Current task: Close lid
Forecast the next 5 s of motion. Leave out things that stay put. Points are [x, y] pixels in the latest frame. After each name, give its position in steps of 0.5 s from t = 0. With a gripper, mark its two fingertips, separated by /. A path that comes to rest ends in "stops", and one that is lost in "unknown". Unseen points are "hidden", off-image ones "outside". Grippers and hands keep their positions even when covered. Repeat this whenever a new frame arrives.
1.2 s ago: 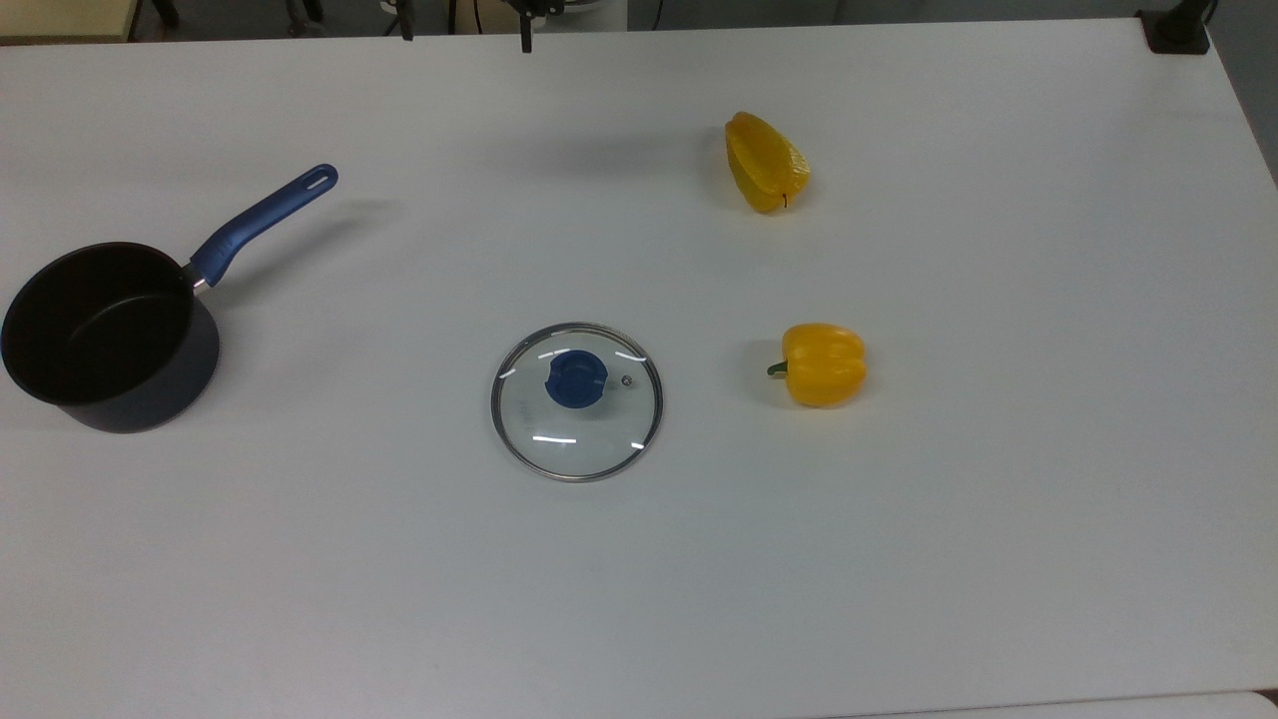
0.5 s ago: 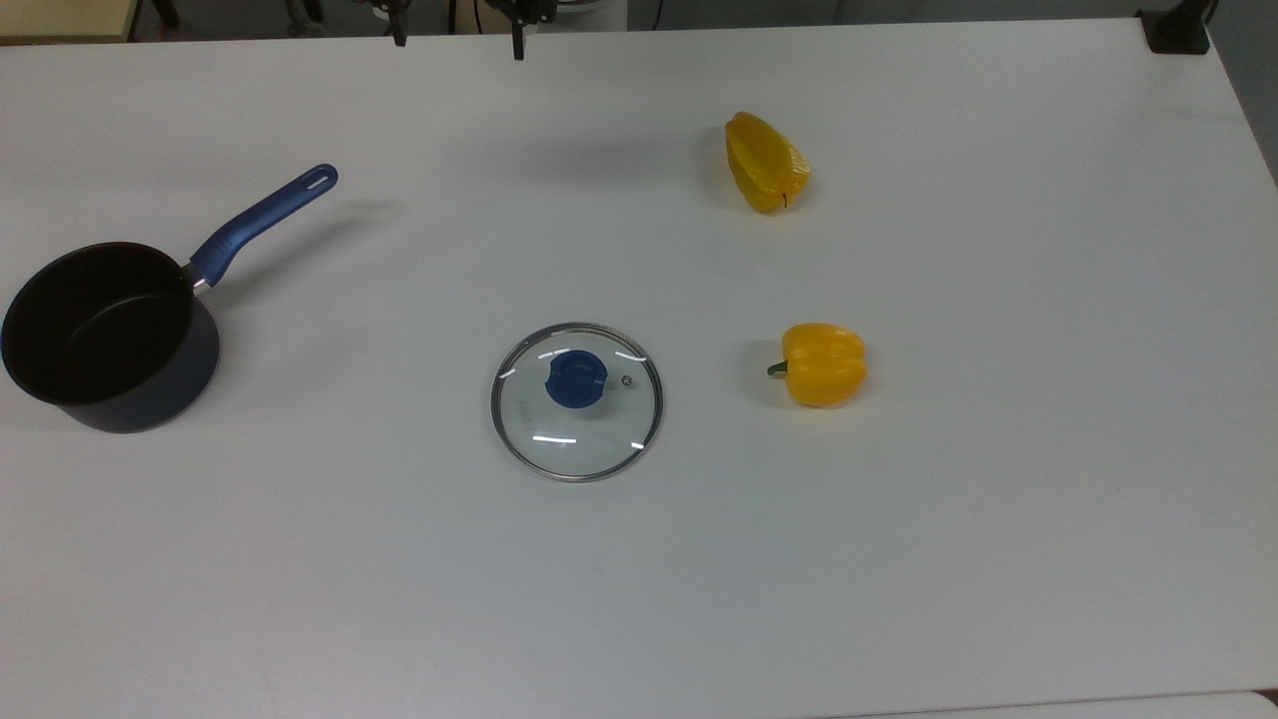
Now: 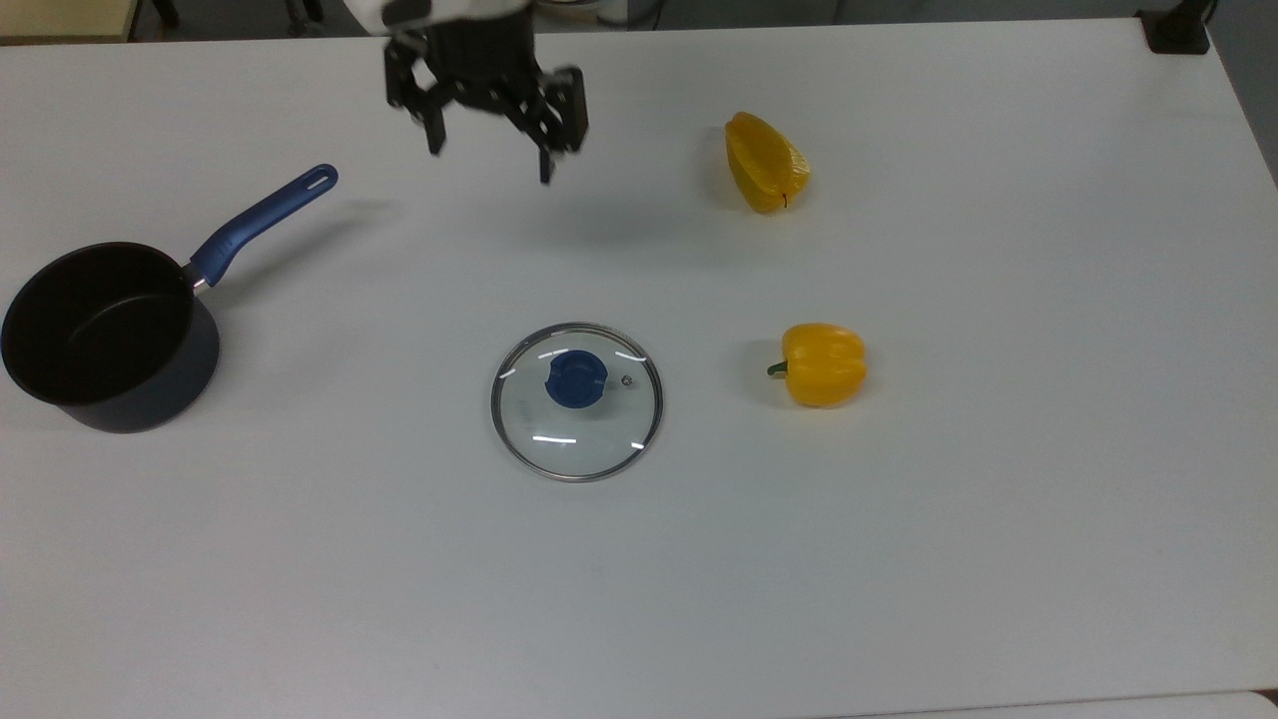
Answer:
glass lid with blue knob: [577, 399] [577, 399] [577, 399] [574, 399] [583, 399] [586, 399] [585, 397] [575, 399] [455, 355] [214, 307] [97, 290]
gripper: [442, 149]/[541, 172] [497, 298]/[588, 322] [522, 365]/[608, 385] [524, 375]/[601, 392] [537, 378]/[607, 392] [534, 373]/[621, 392] [544, 379]/[615, 395] [551, 384]/[606, 396] [443, 321]/[501, 343] [183, 271]/[236, 302] [46, 255]/[92, 285]

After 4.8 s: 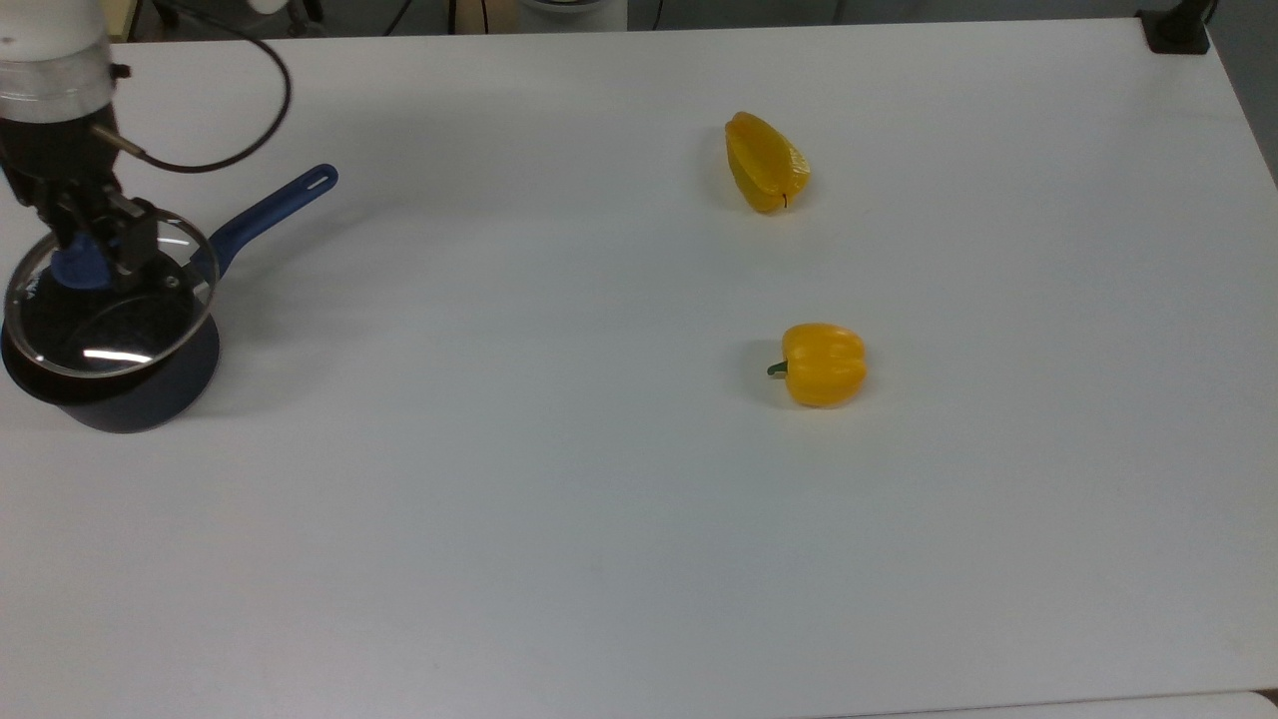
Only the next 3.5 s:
glass lid with blue knob: [112, 292] [70, 288] [90, 314] [98, 320] stops
gripper: [78, 259]/[127, 289] [33, 260]/[78, 289] [51, 286]/[96, 314] [61, 292]/[105, 319] [41, 276]/[112, 318] [11, 211]/[95, 253] [257, 173]/[368, 192] [438, 98]/[549, 105]

